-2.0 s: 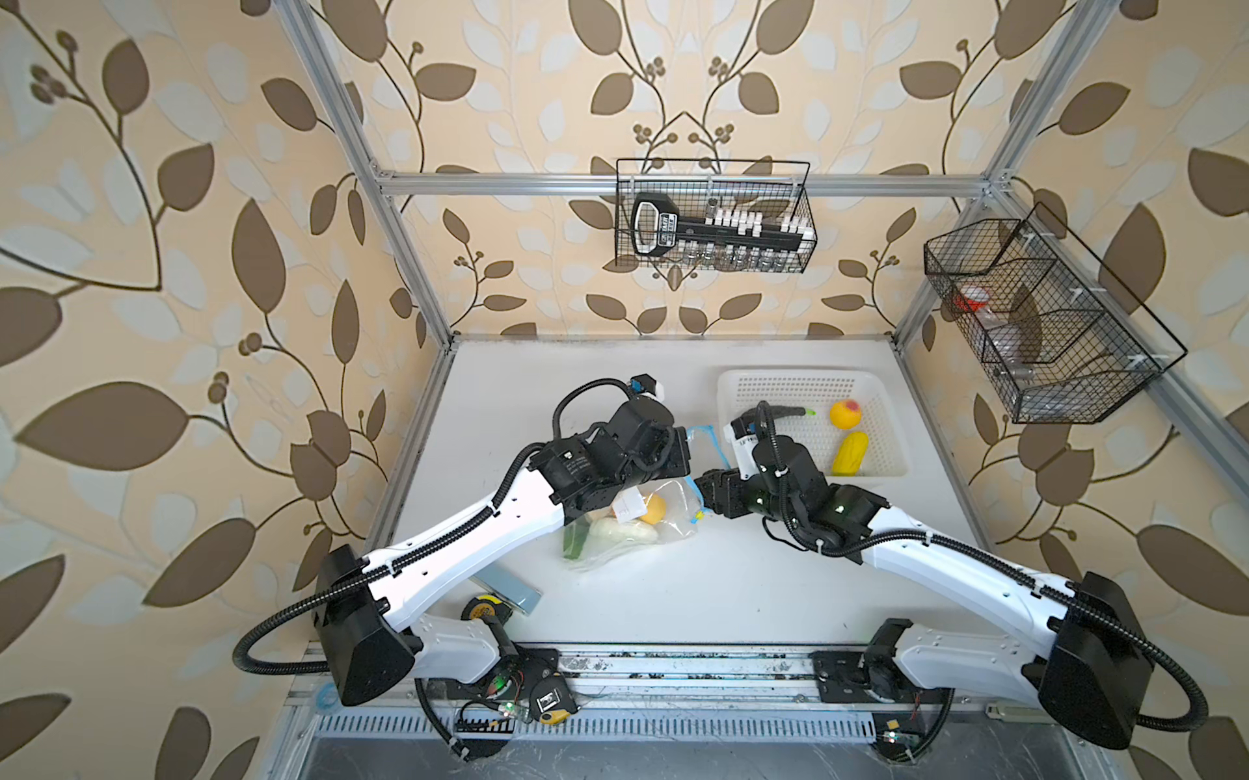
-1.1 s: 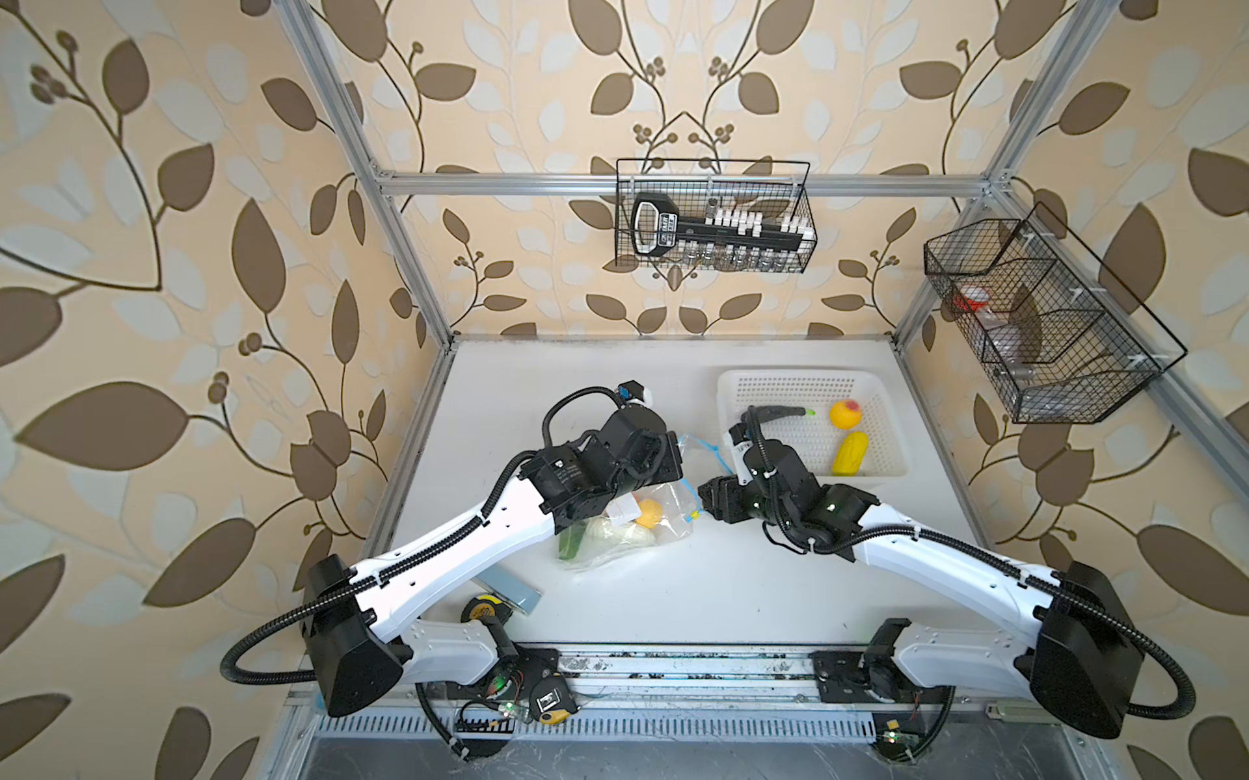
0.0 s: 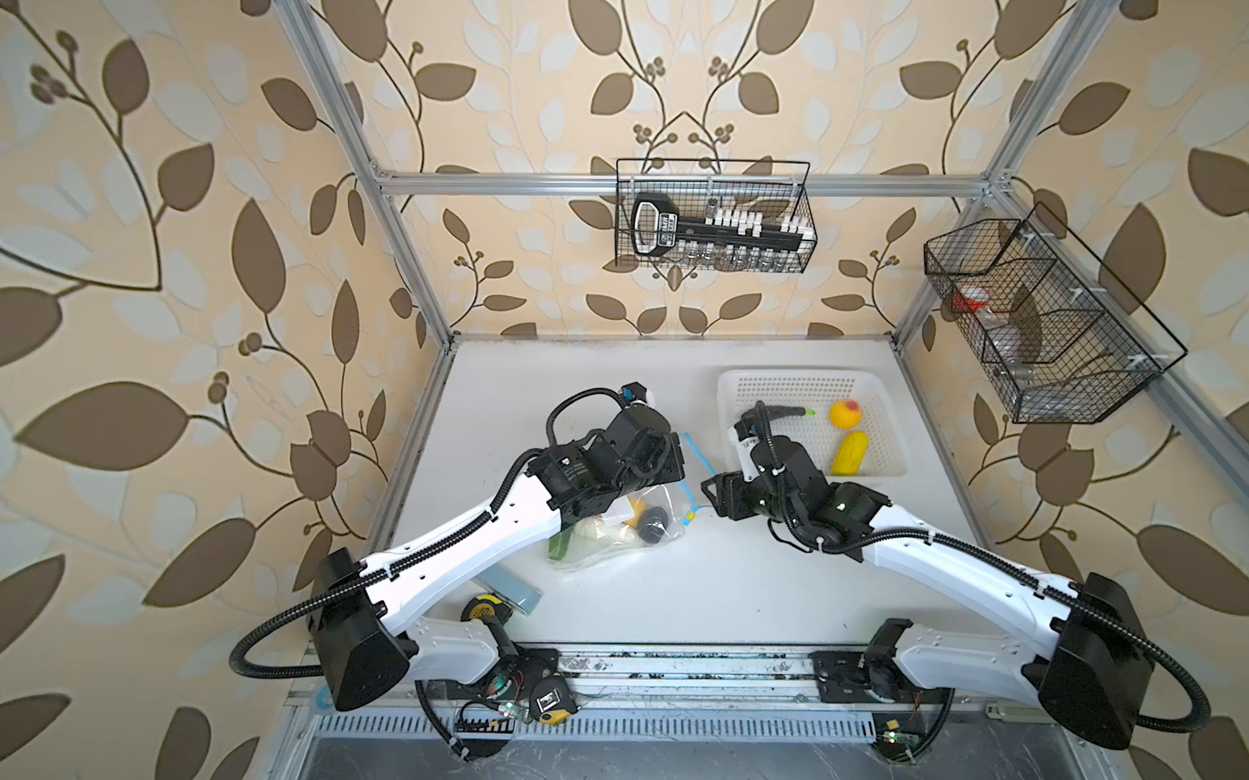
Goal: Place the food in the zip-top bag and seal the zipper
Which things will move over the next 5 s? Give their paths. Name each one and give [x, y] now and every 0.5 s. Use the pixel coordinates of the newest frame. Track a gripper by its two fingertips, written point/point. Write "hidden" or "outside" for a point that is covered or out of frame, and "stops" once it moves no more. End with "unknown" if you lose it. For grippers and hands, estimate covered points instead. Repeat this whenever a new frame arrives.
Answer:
robot's right gripper: [704, 486]/[733, 480] [741, 450]/[770, 454] [762, 425]/[787, 440] [770, 400]/[792, 419] [763, 400]/[784, 419] [763, 401]/[785, 420] [769, 408]/[791, 426] [772, 412]/[785, 423] [776, 419]/[785, 427] [785, 412]/[793, 420] [782, 410]/[790, 418]

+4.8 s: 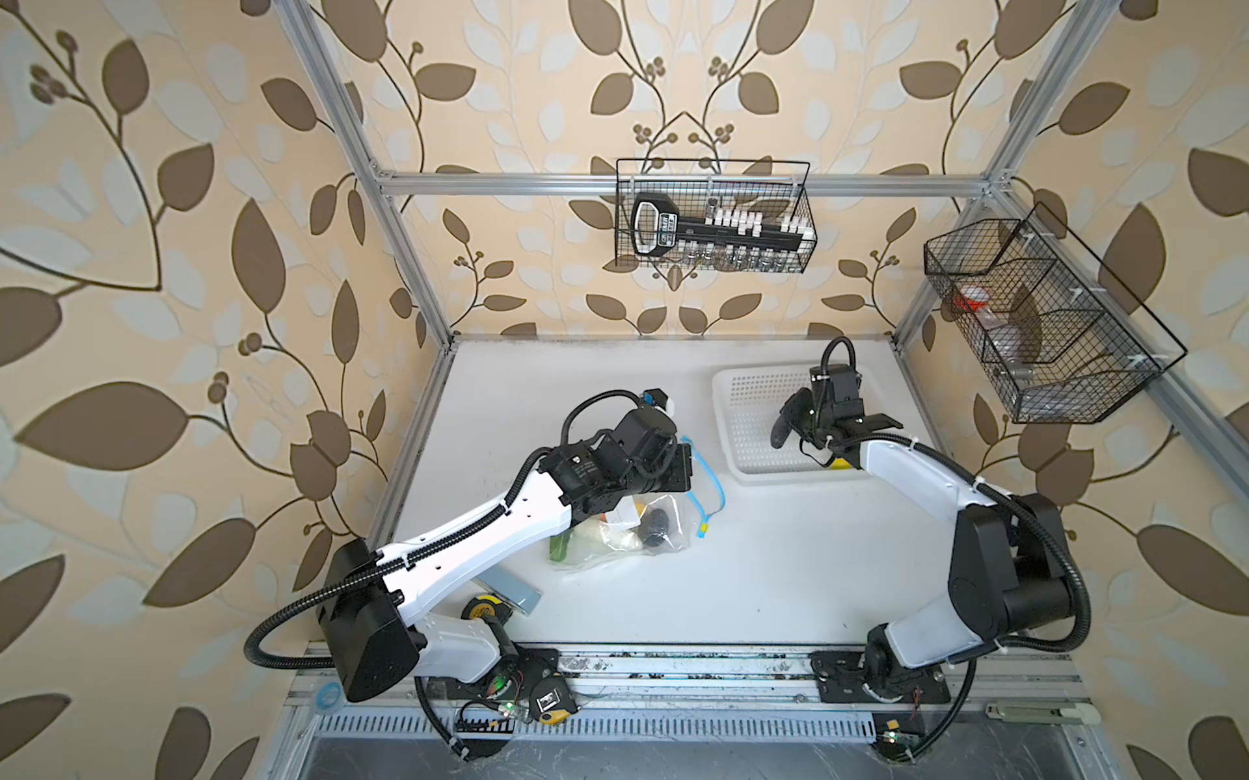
dark eggplant with green stem: [792, 417] [770, 432] [740, 442] [722, 452] [712, 462] [705, 469] [699, 476] [697, 481] stops
robot's right gripper: [787, 407]/[795, 415] [765, 420]/[773, 427] [731, 432]/[740, 437] [714, 442]/[723, 445] [706, 452]/[715, 455] [697, 462]/[706, 465] [690, 468]/[699, 470] [679, 478]/[688, 479] [673, 484]/[682, 484] [685, 487]/[694, 485] [683, 496]/[691, 494]

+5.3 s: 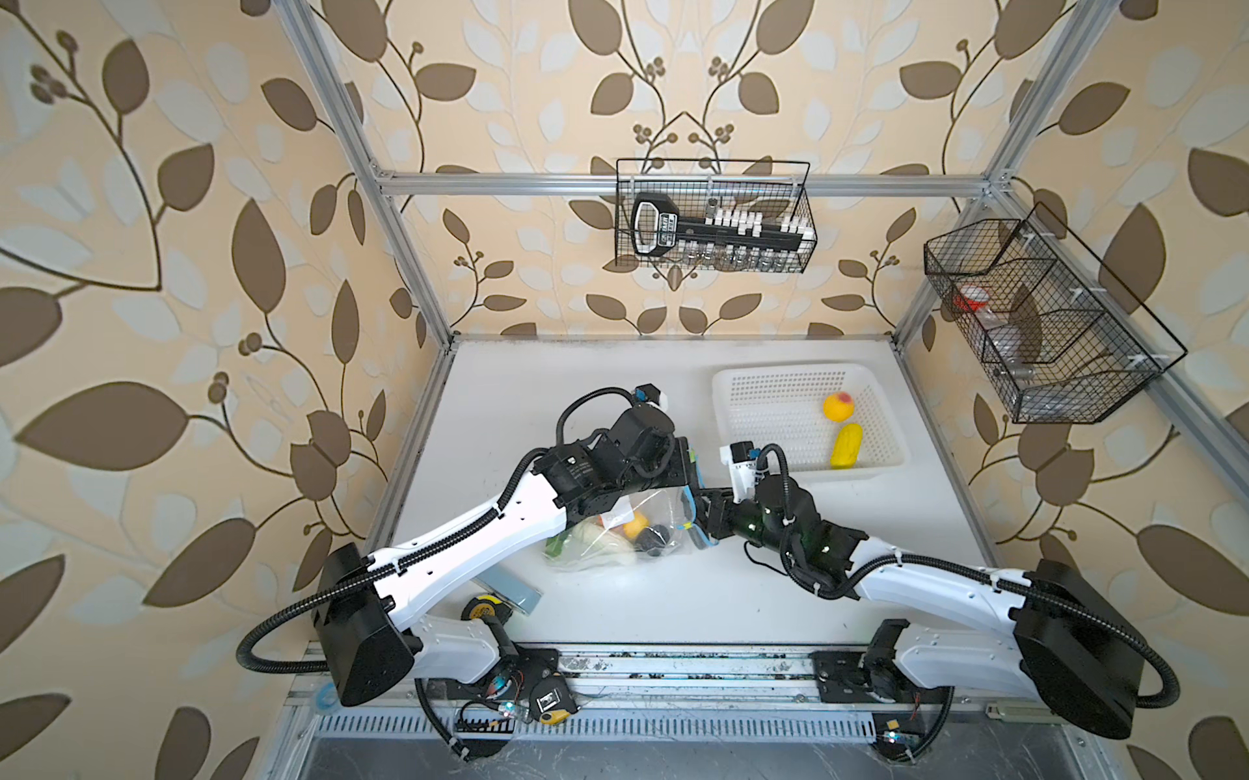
clear zip-top bag with blue zipper: [630, 513] [630, 513] [630, 513] [631, 512] [635, 509] [641, 507] [642, 509] [645, 506] [663, 483] [680, 459] [678, 449]
dark eggplant with green stem: [695, 489] [694, 487] [693, 485] [693, 483] [692, 479] [690, 478] [689, 477] [689, 473] [690, 470] [685, 474] [671, 480]
dark round fruit: [652, 538] [654, 536] [656, 534] [658, 532] [658, 527] [660, 523] [660, 522] [664, 518] [676, 506] [685, 496] [678, 495]
green and white cabbage: [586, 542] [587, 543] [588, 543] [590, 544] [594, 544] [597, 542] [598, 542] [603, 542] [634, 534] [673, 519] [685, 512]
yellow-orange potato: [634, 525] [636, 523] [637, 522] [639, 520] [641, 518] [642, 513] [642, 512] [645, 506] [663, 488] [683, 473] [690, 470]
orange carrot: [605, 519] [606, 519] [606, 519] [607, 518] [609, 516] [611, 515] [612, 514] [616, 512] [641, 495] [671, 472] [675, 465]
robot's left gripper: [685, 457]/[686, 456] [688, 456]/[690, 456] [692, 456]/[693, 456] [691, 455]/[693, 455] [693, 453]/[694, 453] [692, 451]/[693, 451] [691, 450]/[693, 450] [689, 448]/[690, 448] [676, 437]/[677, 436] [652, 425]/[654, 425] [639, 421]/[641, 420]
robot's right gripper: [683, 497]/[692, 495] [692, 484]/[701, 485] [679, 485]/[693, 487] [680, 486]/[701, 487] [687, 480]/[707, 480] [720, 476]/[737, 479] [716, 490]/[719, 490] [715, 480]/[716, 481] [713, 447]/[713, 447] [706, 416]/[707, 416] [702, 406]/[703, 406]

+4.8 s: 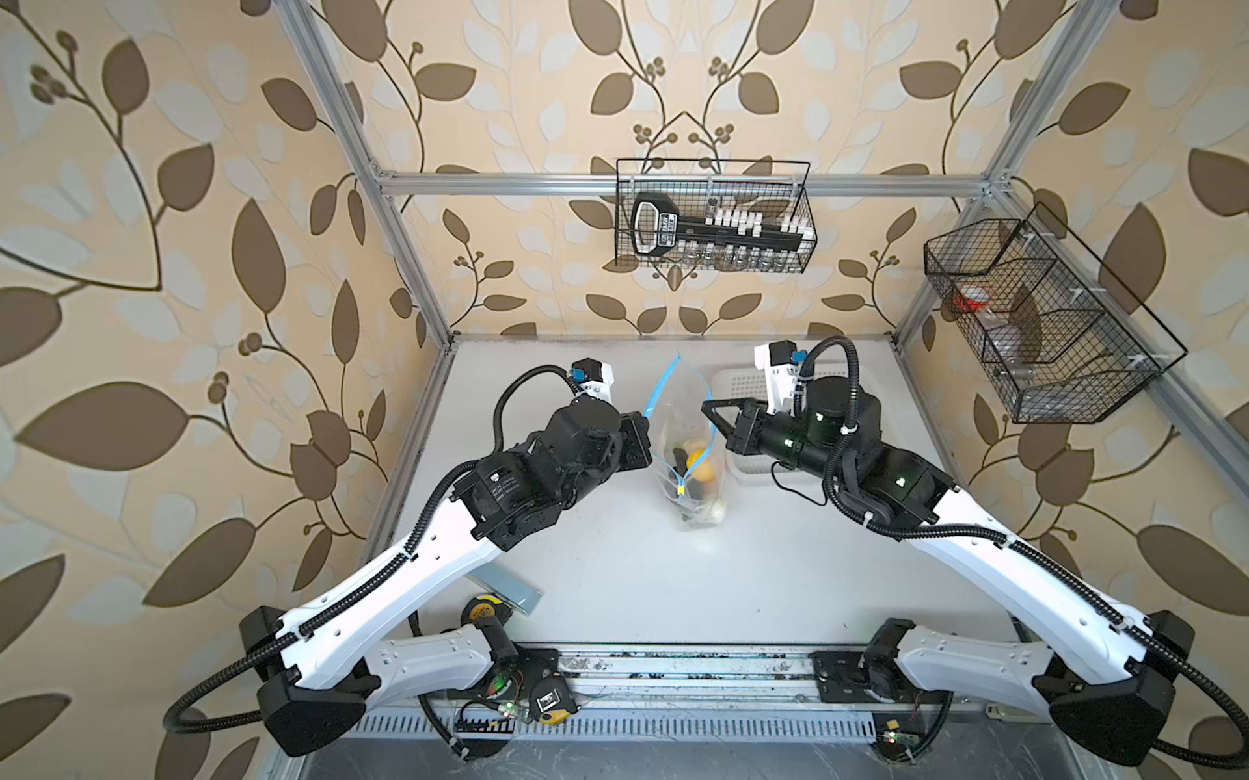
clear zip-top bag with blue zipper: [685, 447] [668, 452] [663, 458] [665, 463] stops
dark eggplant with green stem: [681, 474] [656, 489] [651, 496] [655, 494] stops
dark round fruit: [691, 487] [659, 506] [654, 514] hidden hidden hidden hidden hidden hidden hidden hidden
green and white cabbage: [697, 509] [667, 517] stops
yellow-orange potato: [699, 466] [676, 476] [674, 482] [683, 487] [688, 489] stops
robot's right gripper: [704, 406]/[704, 406] [698, 409]/[699, 409] [694, 412]/[695, 412] [692, 417]/[692, 417] [697, 421]/[698, 421] [699, 416]/[709, 418] [725, 390]/[739, 393] [796, 379]/[815, 383] [831, 389]/[852, 394] [849, 416]/[871, 423] [841, 431]/[863, 440]

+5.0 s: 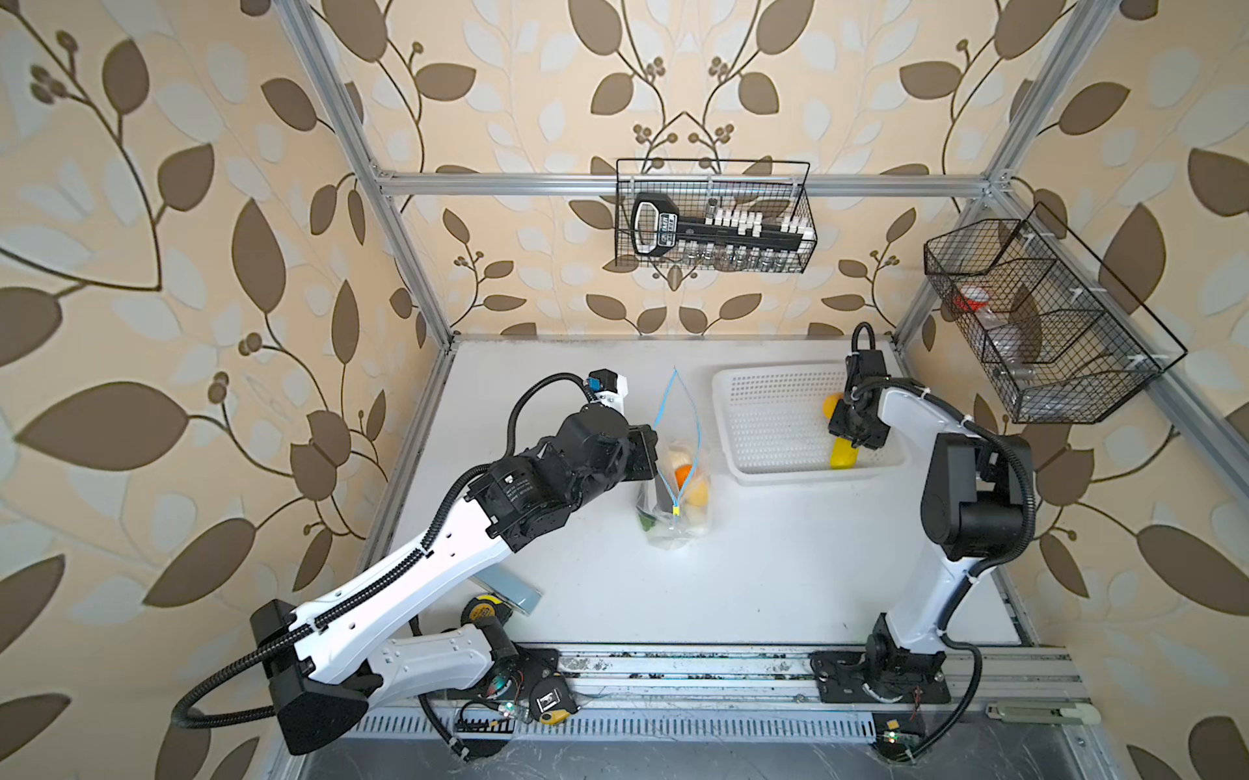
yellow corn-like toy vegetable: [843, 445] [841, 443] [836, 439] [829, 425] [809, 398] [759, 394] [702, 397] [687, 408] [683, 418] stops
robot's right gripper: [841, 431]/[863, 440] [838, 432]/[855, 439] [832, 428]/[846, 435] [826, 411]/[839, 419] [806, 381]/[820, 387] [758, 366]/[774, 369] [691, 381]/[707, 381] [681, 393]/[697, 392] [675, 405]/[692, 403] [674, 407]/[692, 406] [672, 414]/[690, 413]

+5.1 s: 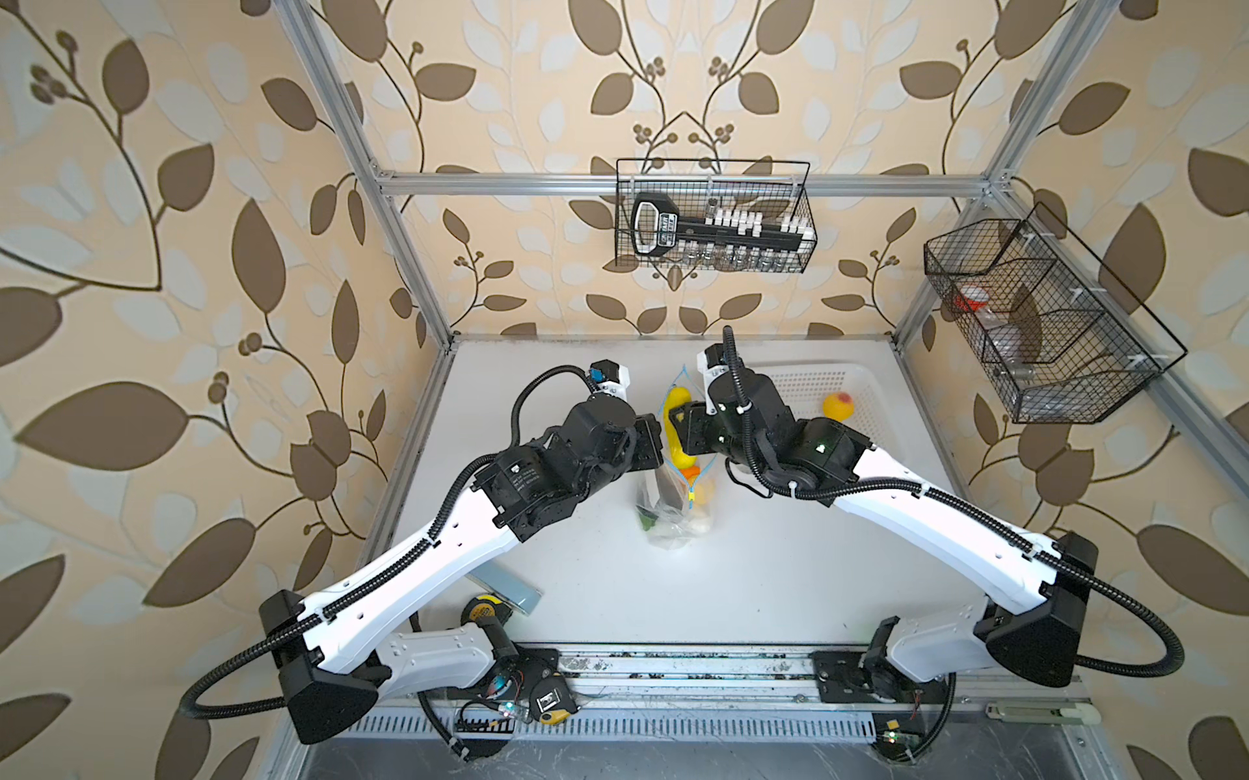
yellow corn-like toy vegetable: [679, 427] [676, 434] [675, 459] [667, 478] stops
robot's right gripper: [671, 414]/[689, 413] [664, 415]/[682, 415] [661, 416]/[684, 415] [664, 414]/[687, 413] [689, 397]/[713, 397] [731, 386]/[755, 387] [760, 391]/[784, 394] [771, 393]/[794, 397] [781, 393]/[804, 398] [809, 397]/[833, 404] [830, 398]/[856, 405]

